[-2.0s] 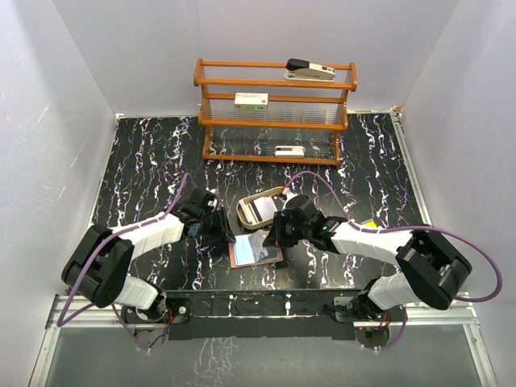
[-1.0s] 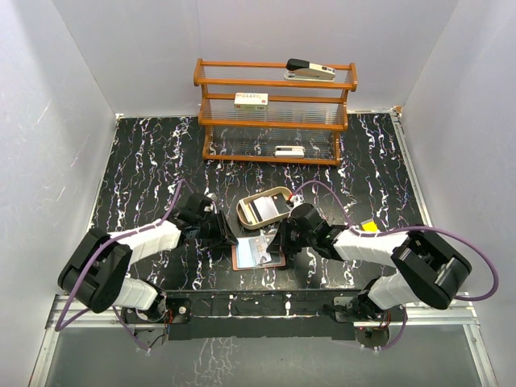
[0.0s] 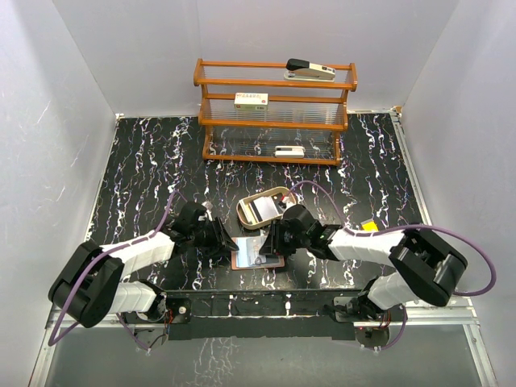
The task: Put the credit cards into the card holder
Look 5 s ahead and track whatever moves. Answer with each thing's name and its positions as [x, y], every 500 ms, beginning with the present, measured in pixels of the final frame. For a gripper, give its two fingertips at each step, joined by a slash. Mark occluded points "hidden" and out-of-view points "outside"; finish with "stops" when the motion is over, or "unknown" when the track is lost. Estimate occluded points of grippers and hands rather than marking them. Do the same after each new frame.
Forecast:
robot's left gripper: [230, 252]/[237, 248] [233, 254]/[238, 250] [228, 253]/[236, 249] [227, 248]/[233, 245] [233, 251]/[237, 249] [235, 251]/[239, 249] [234, 251]/[239, 248] [224, 236]/[233, 232] [215, 238]/[225, 234] stops
robot's right gripper: [260, 251]/[264, 252] [253, 252]/[258, 252] [254, 249]/[266, 247] [251, 245]/[264, 243] [251, 250]/[263, 248] [249, 251]/[259, 250] [247, 251]/[259, 250] [236, 222]/[254, 218] [233, 210]/[252, 206] [234, 215]/[248, 211] [234, 214]/[245, 212]

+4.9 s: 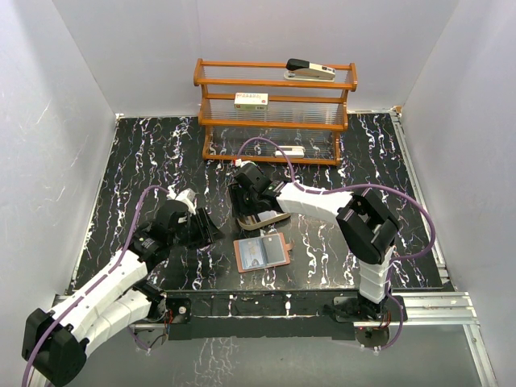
silver-white credit card: hidden hidden [257, 211] [255, 208] [253, 206] [251, 218] [245, 227] [245, 229] [250, 224] [246, 225] [246, 230]
robot's left gripper: [214, 239]/[224, 235] [216, 238]/[226, 235] [216, 240]/[226, 237] [216, 240]/[226, 237] [218, 239]/[228, 236] [226, 232]/[237, 228] [232, 222]/[239, 217] [234, 219]/[239, 215] [235, 220]/[239, 215] [239, 218]/[240, 217] [239, 223]/[239, 222]
robot's right gripper: [234, 215]/[246, 212] [235, 212]/[244, 210] [239, 209]/[241, 209] [244, 205]/[245, 205] [252, 199]/[254, 199] [256, 214]/[257, 213] [247, 224]/[248, 224] [250, 223]/[251, 223] [256, 216]/[257, 216] [252, 217]/[253, 217] [257, 222]/[266, 223]

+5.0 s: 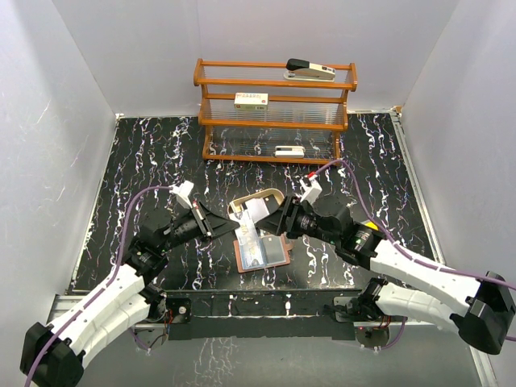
brown card holder with clear sleeves: [262, 252] [262, 252] [262, 252] [258, 253] [250, 254] [241, 256] stops
grey credit card: [252, 254] [252, 254] [252, 254] [247, 254] [239, 255] [229, 256] stops
silver-white credit card: [246, 230] [242, 242] [241, 247] [242, 252] [240, 253] [235, 255] stops
robot's left gripper: [239, 223]/[239, 223] [238, 239]/[239, 239] [236, 243]/[237, 243] [236, 247]/[237, 246] [236, 248]/[237, 247] [233, 252]/[234, 252] stops
robot's right gripper: [258, 222]/[268, 223] [275, 234]/[293, 231] [280, 237]/[292, 234] [279, 245]/[286, 243] [272, 247]/[277, 245] [265, 251]/[269, 249] stops

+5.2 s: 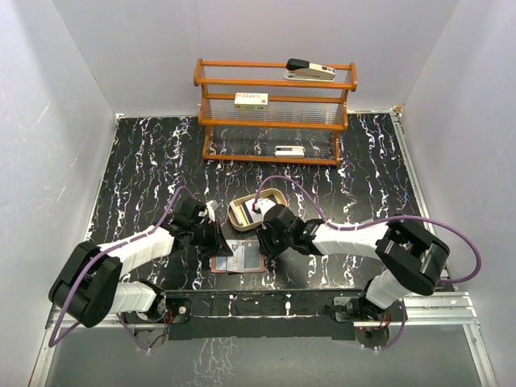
robot's left gripper: [231, 253]/[231, 253] [230, 252]/[231, 251] [232, 250]/[233, 250] [231, 250]/[232, 249] [230, 251]/[233, 249] [227, 250]/[234, 247] [228, 251]/[230, 250] [231, 251]/[234, 250] [223, 248]/[234, 243] [221, 249]/[233, 245] [232, 251]/[241, 246]

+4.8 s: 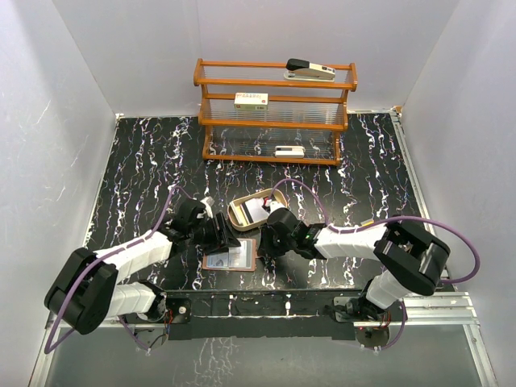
brown card holder with clear sleeves: [230, 254] [232, 257] [247, 255] stops
grey credit card: [218, 253] [222, 258] [236, 256] [236, 256] stops
silver-white credit card: [237, 255] [243, 256] [259, 254] stops
robot's left gripper: [228, 249]/[239, 244] [234, 250]/[243, 245] [223, 247]/[237, 241] [219, 249]/[230, 241] [217, 250]/[227, 242] [220, 252]/[230, 245] [224, 249]/[233, 241] [227, 248]/[235, 241] [230, 247]/[236, 240] [233, 246]/[234, 245] [234, 248]/[235, 247]
robot's right gripper: [258, 252]/[260, 252] [258, 250]/[260, 250] [275, 250]/[279, 249] [260, 243]/[264, 242] [242, 248]/[246, 247] stops

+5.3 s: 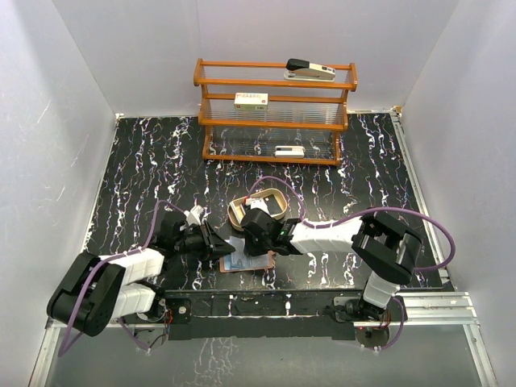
grey credit card: [238, 252] [243, 250] [245, 249] [247, 249] [244, 251] [244, 251] [245, 251] [248, 251] [250, 251] hidden hidden
robot's left gripper: [233, 251]/[235, 249] [238, 249]/[240, 247] [241, 249]/[245, 247] [241, 251]/[246, 248] [241, 248]/[247, 244] [239, 246]/[245, 243] [240, 246]/[246, 243] [245, 247]/[251, 244] [248, 249]/[255, 246] [242, 254]/[249, 251] [227, 243]/[237, 240]
robot's right gripper: [245, 251]/[246, 251] [245, 251]/[246, 251] [245, 251]/[248, 250] [248, 251]/[254, 250] [252, 244]/[261, 243] [262, 247]/[272, 245] [263, 248]/[273, 246] [264, 247]/[274, 245] [265, 240]/[276, 238] [263, 240]/[276, 239] [257, 241]/[273, 237]

